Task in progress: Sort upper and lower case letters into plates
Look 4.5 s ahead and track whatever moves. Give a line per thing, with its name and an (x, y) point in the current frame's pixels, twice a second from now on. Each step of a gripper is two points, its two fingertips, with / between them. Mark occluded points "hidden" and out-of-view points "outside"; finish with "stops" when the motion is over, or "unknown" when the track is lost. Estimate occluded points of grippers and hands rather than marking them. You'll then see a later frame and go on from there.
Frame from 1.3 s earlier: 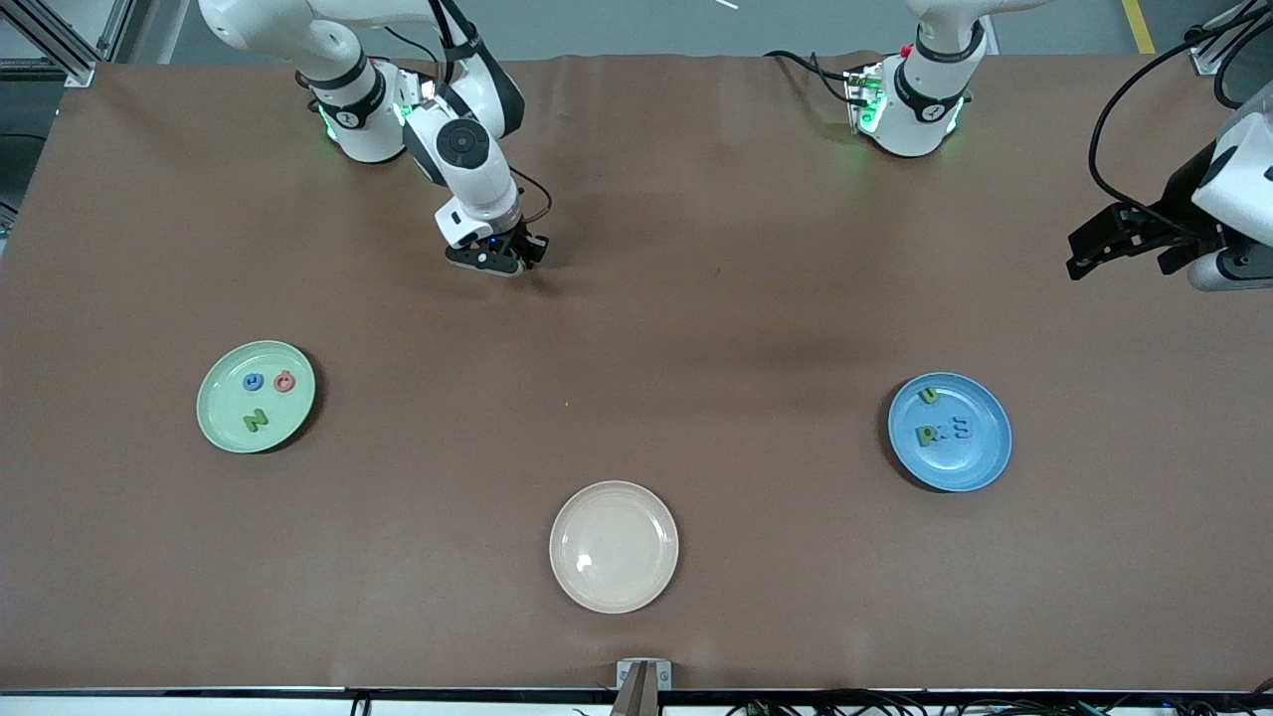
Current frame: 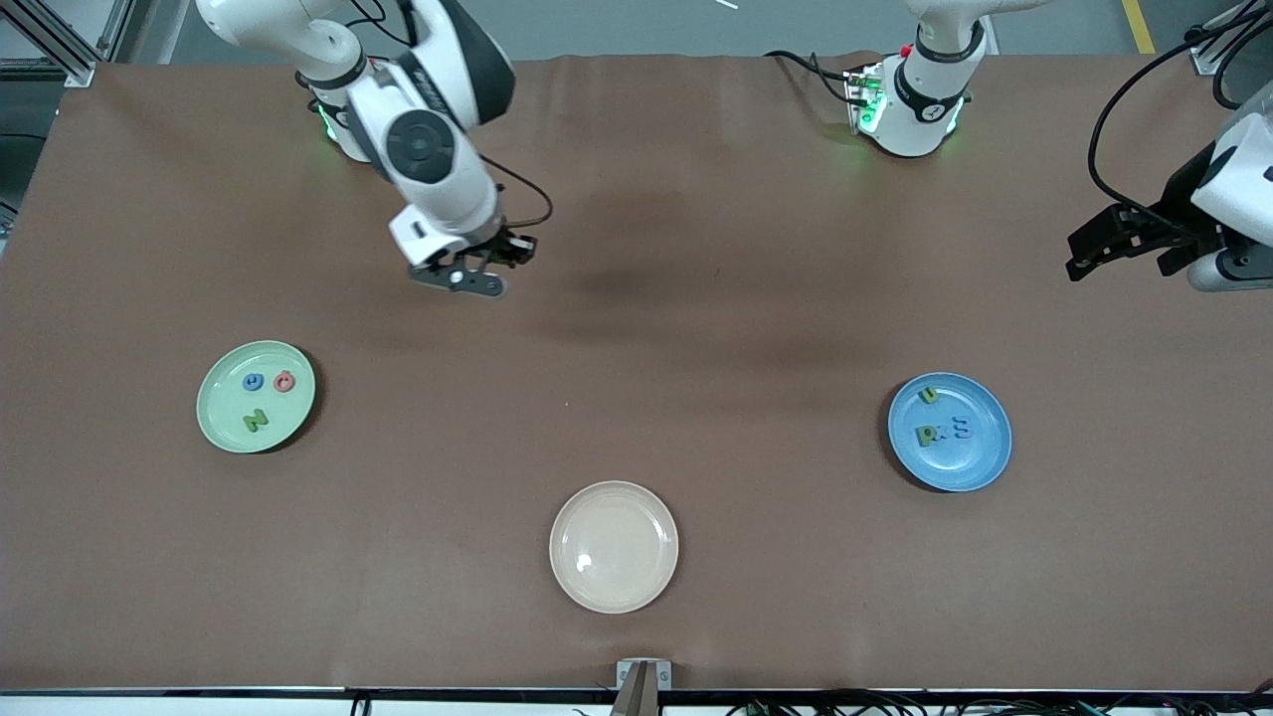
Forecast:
robot's right gripper: (488, 257)/(508, 261) (332, 310)/(354, 308) (242, 374)/(264, 369) (225, 415)/(244, 408) (239, 423)/(256, 415) (248, 419)/(268, 410) (221, 401)/(273, 390) (169, 306)/(235, 300) (78, 283)/(158, 277) (26, 281)/(113, 277)

